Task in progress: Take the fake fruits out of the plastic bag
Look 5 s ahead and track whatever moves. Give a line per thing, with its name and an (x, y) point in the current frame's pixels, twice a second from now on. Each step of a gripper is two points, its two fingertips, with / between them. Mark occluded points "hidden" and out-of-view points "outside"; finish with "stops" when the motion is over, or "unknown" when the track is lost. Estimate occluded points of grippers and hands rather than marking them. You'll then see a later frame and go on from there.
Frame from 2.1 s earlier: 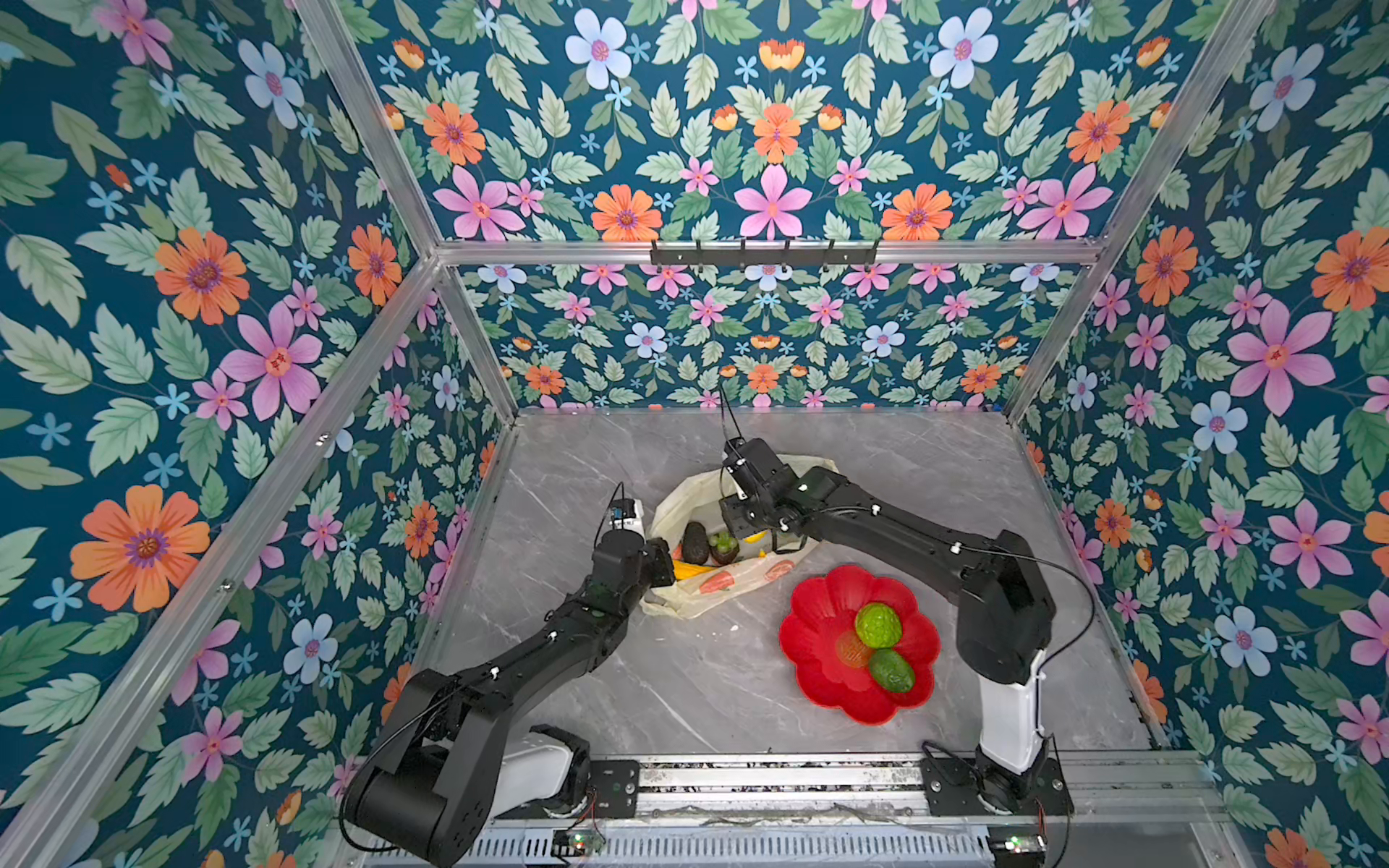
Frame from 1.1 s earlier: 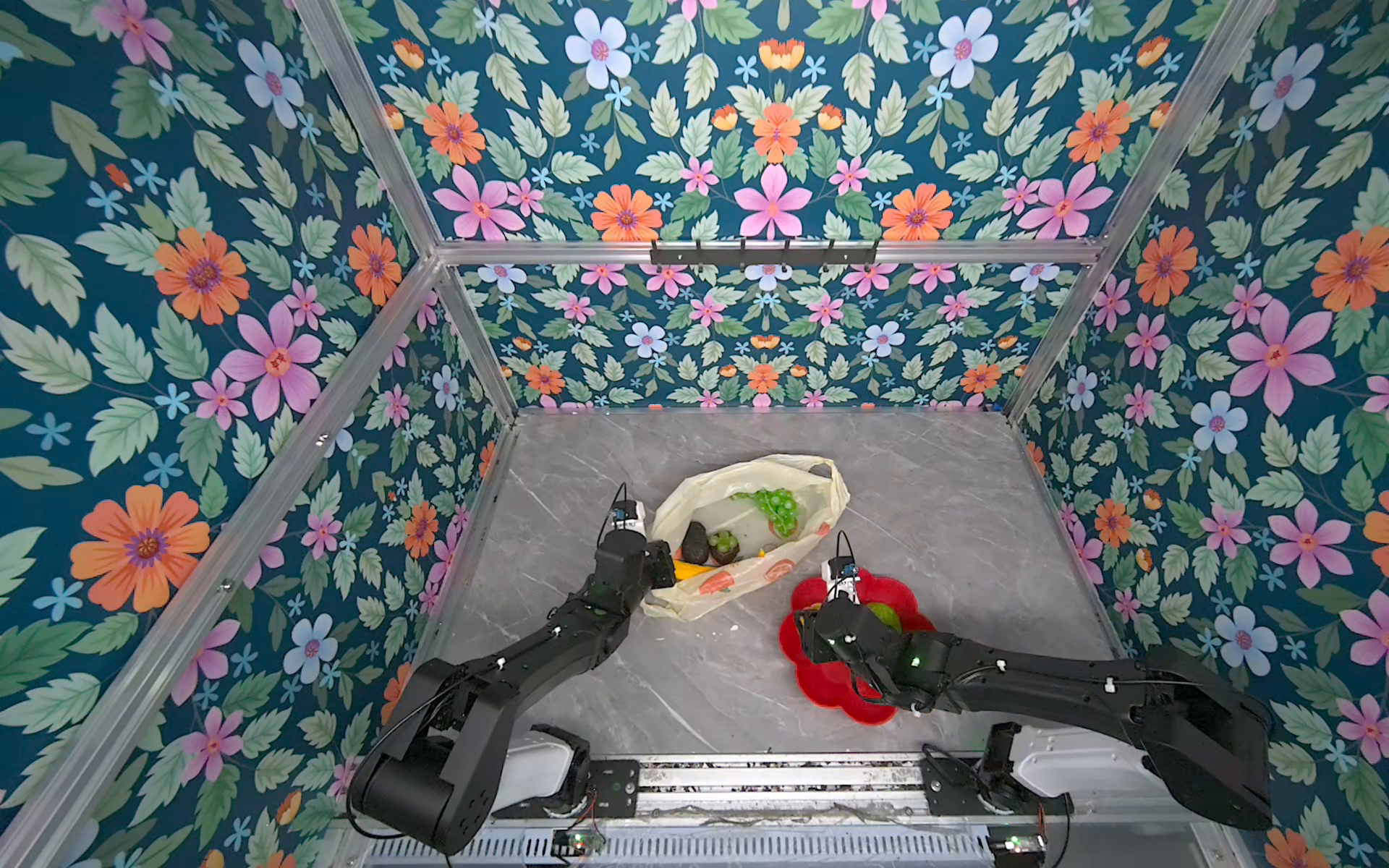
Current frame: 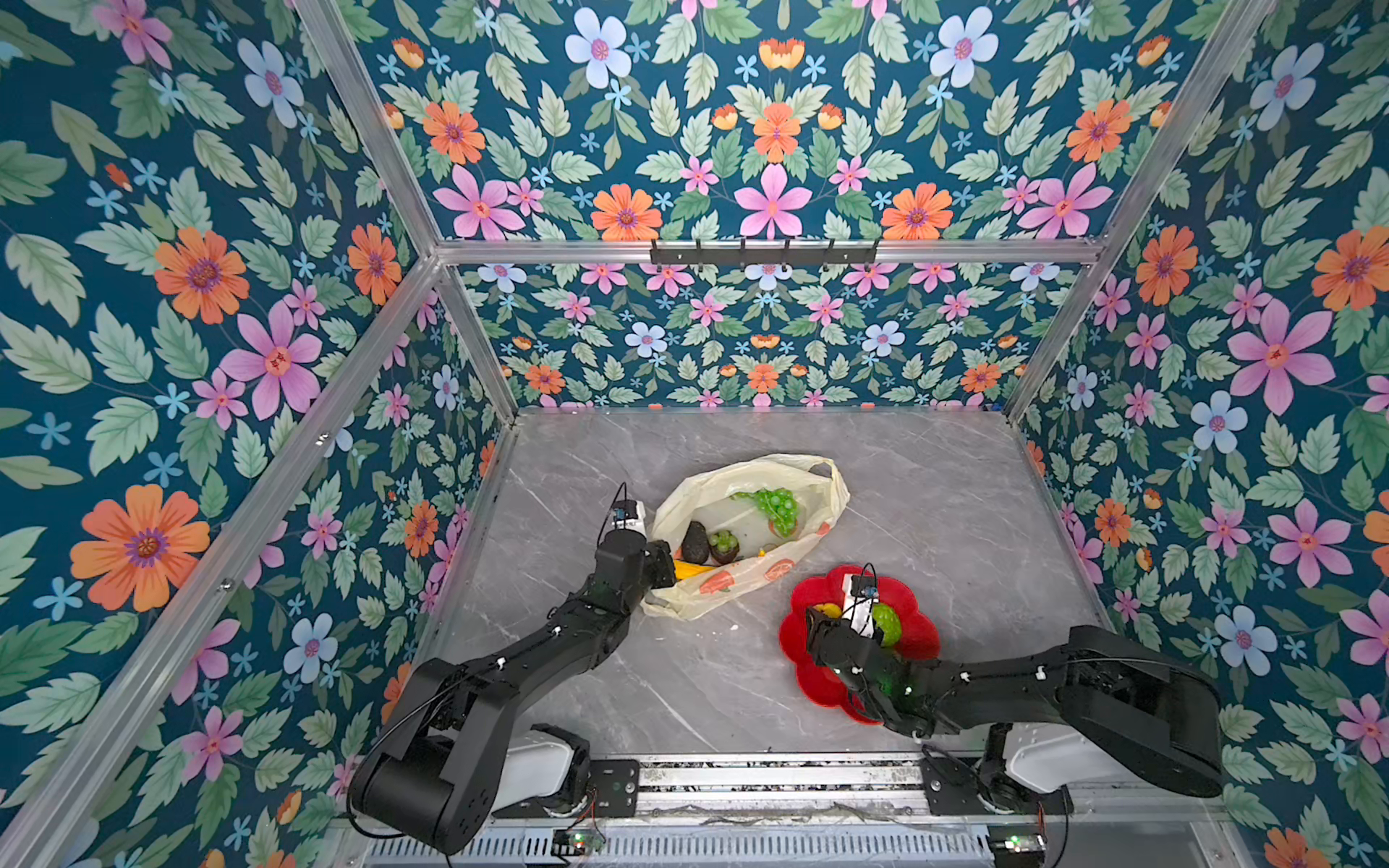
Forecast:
robot's right gripper: (808, 612)/(840, 614) (811, 613)/(851, 616) (809, 606)/(856, 611) (784, 569)/(833, 568) (700, 558)/(738, 550) (682, 550)/(710, 546) stops

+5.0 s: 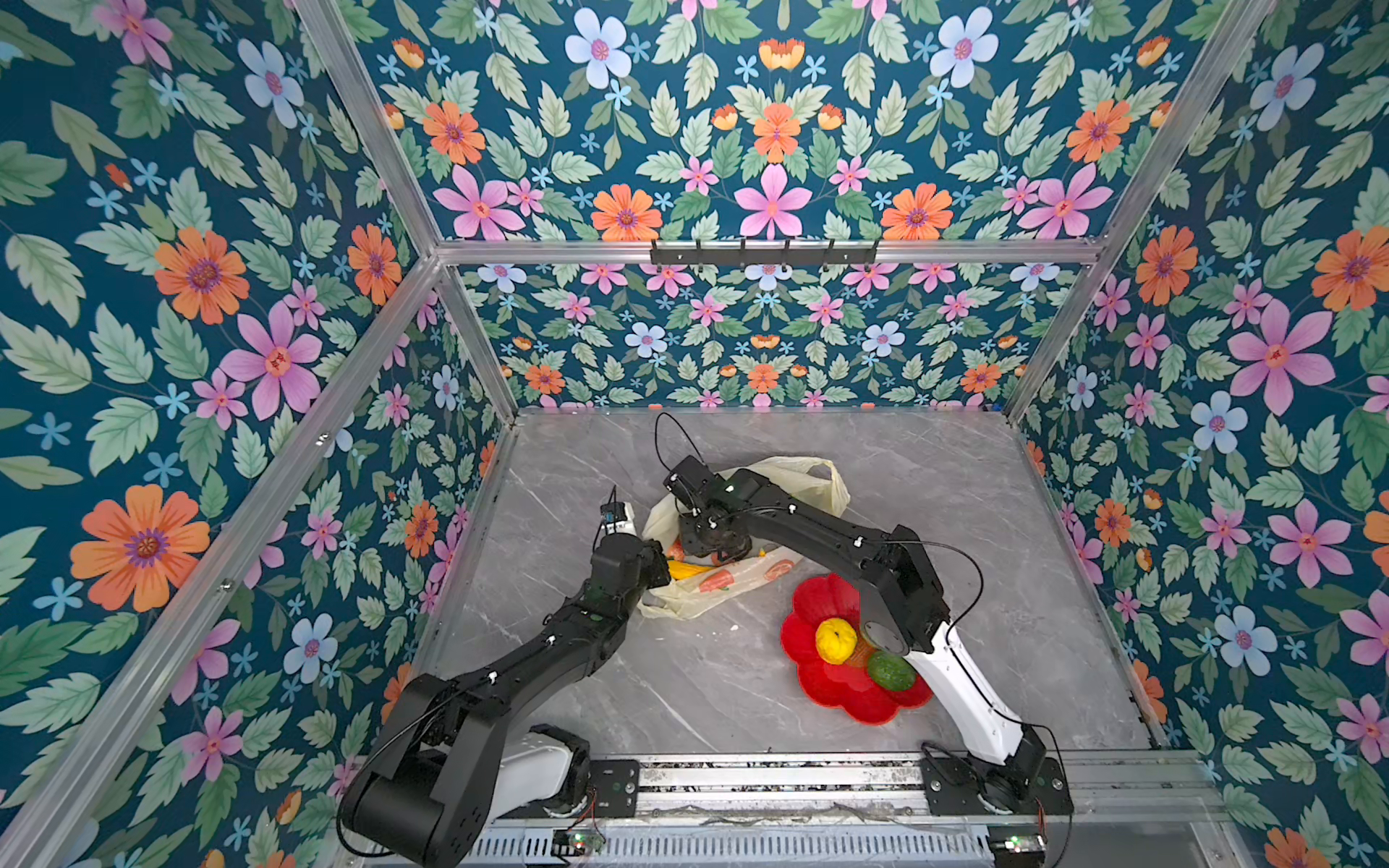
dark avocado: (699, 538) (708, 542) hidden hidden hidden hidden hidden hidden hidden hidden (840, 666)
robot's right gripper: (689, 542)/(713, 539) (693, 549)/(718, 545) (744, 578)/(770, 572) (805, 632)/(832, 626) (810, 665)/(834, 652) (809, 678)/(833, 664) (821, 683)/(844, 667) (826, 687)/(851, 670) (833, 687)/(863, 667) (847, 681)/(880, 664) (834, 670)/(867, 653)

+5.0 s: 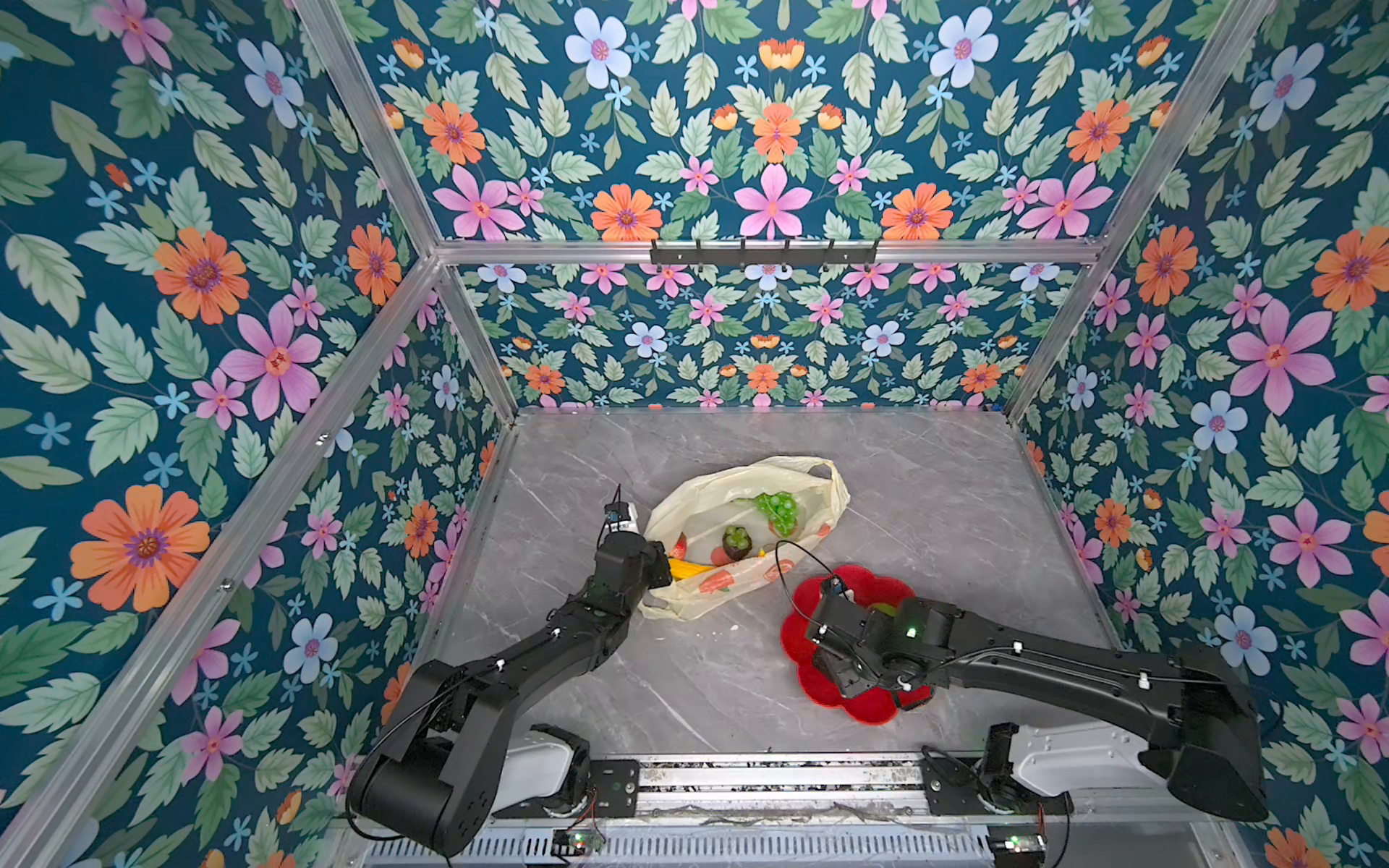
robot's right gripper: (834, 670)/(867, 653) (770, 623)/(804, 608) (699, 561)/(728, 557) (672, 552)/(699, 551) (662, 553)/(696, 552) (679, 548)/(709, 546) (689, 540)/(717, 537) (672, 546)/(695, 544) (674, 551)/(688, 549) (673, 557)/(687, 555) (685, 557)/(691, 556)

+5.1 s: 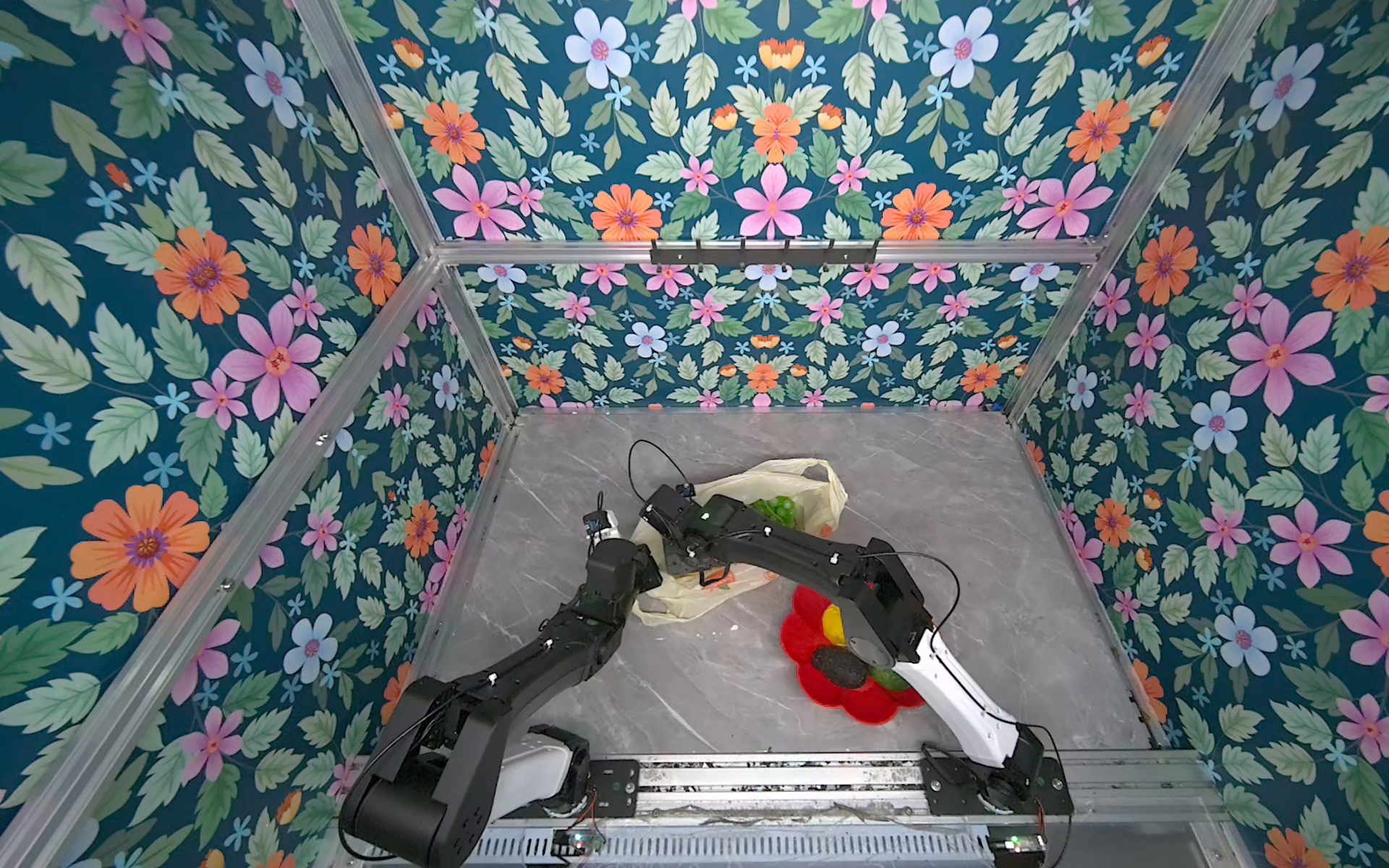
robot's right gripper: (688, 557)/(693, 556) (697, 554)/(699, 553) (703, 561)/(705, 560) (740, 574)/(742, 573) (798, 592)/(801, 591) (826, 632)/(828, 631) (810, 644)/(812, 644) (810, 657)/(812, 657) (800, 656)/(809, 656) (789, 650)/(803, 649) (780, 627)/(802, 624)

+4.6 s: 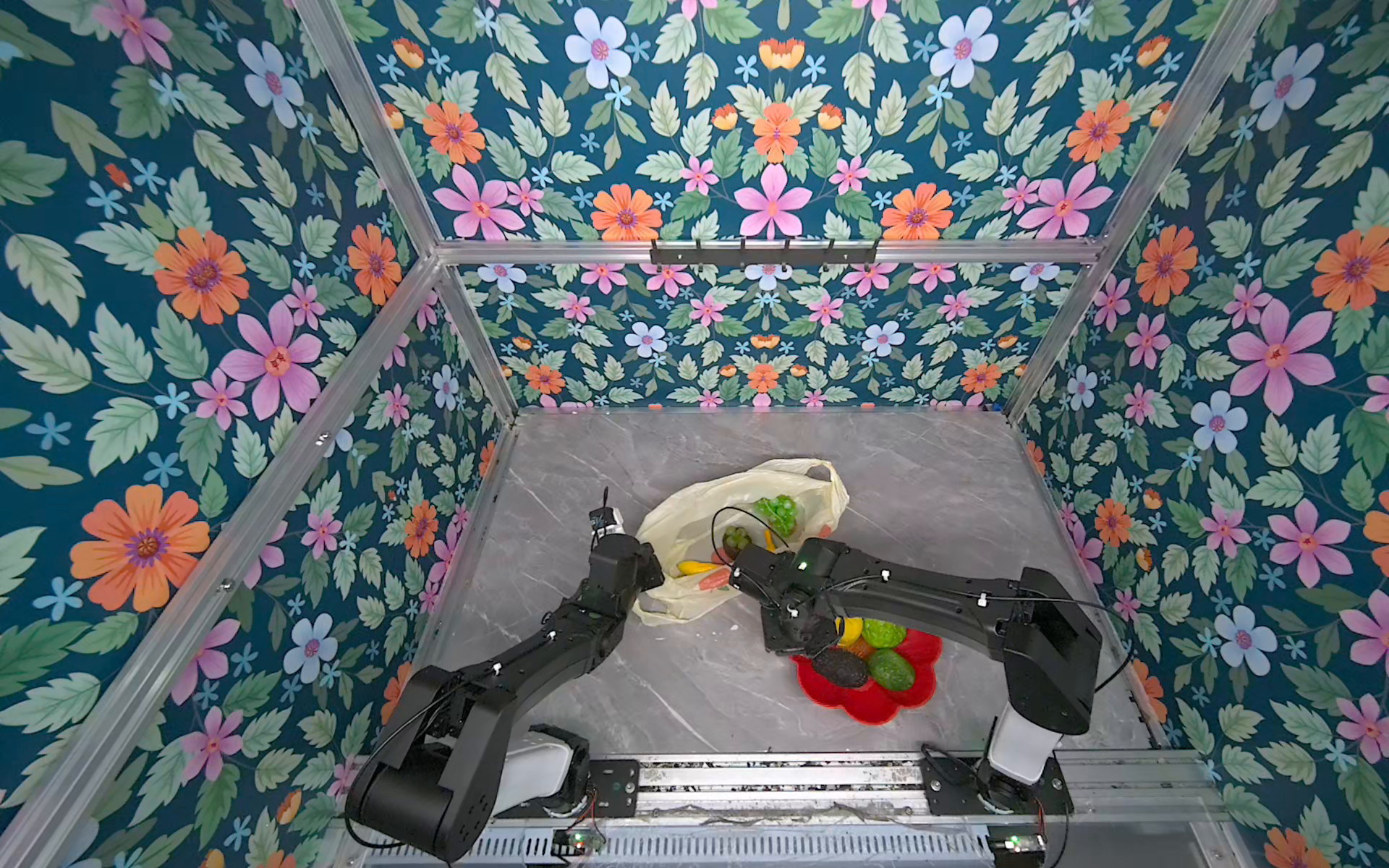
robot's left gripper: (643, 549)/(643, 549) (664, 544)/(664, 544) (677, 546)/(677, 546) (698, 546)/(698, 546) (715, 549)/(715, 549) (705, 548)/(705, 548) stops
robot's right gripper: (784, 648)/(801, 646) (781, 621)/(805, 617) (784, 567)/(812, 568) (774, 531)/(803, 536) (800, 531)/(830, 541) (767, 520)/(799, 523) (739, 523)/(757, 523) (736, 528)/(749, 528) stops

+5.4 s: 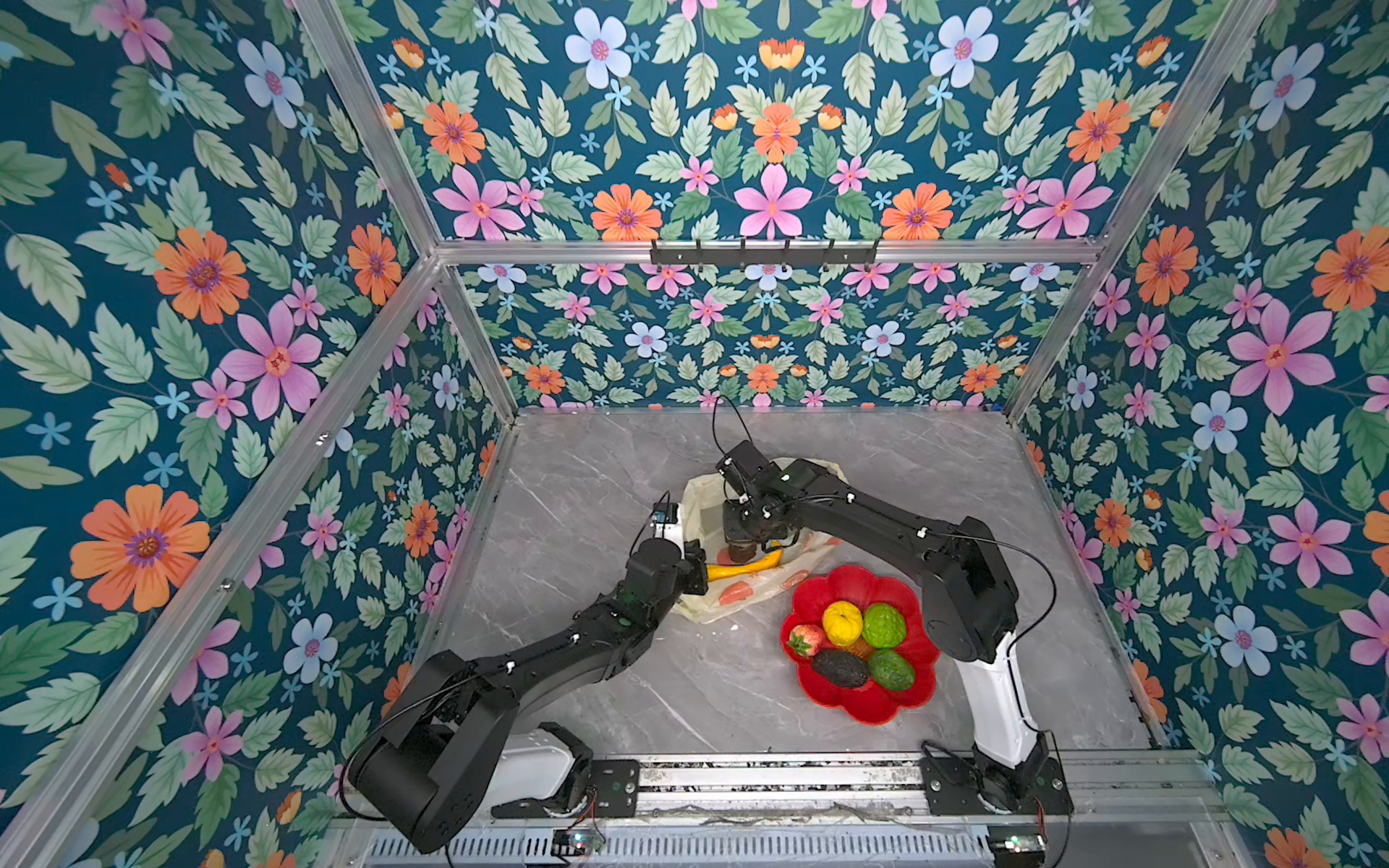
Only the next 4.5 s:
dark mangosteen with green cap: (742, 534) hidden hidden hidden hidden (857, 595) stops
robot's right gripper: (738, 532)/(741, 532) (755, 519)/(759, 519) (812, 537)/(816, 537) (860, 567)/(864, 567) (858, 579)/(862, 579) (852, 584)/(855, 585) (848, 583)/(858, 584) (846, 574)/(864, 576) (819, 551)/(845, 552) (760, 533)/(785, 533)

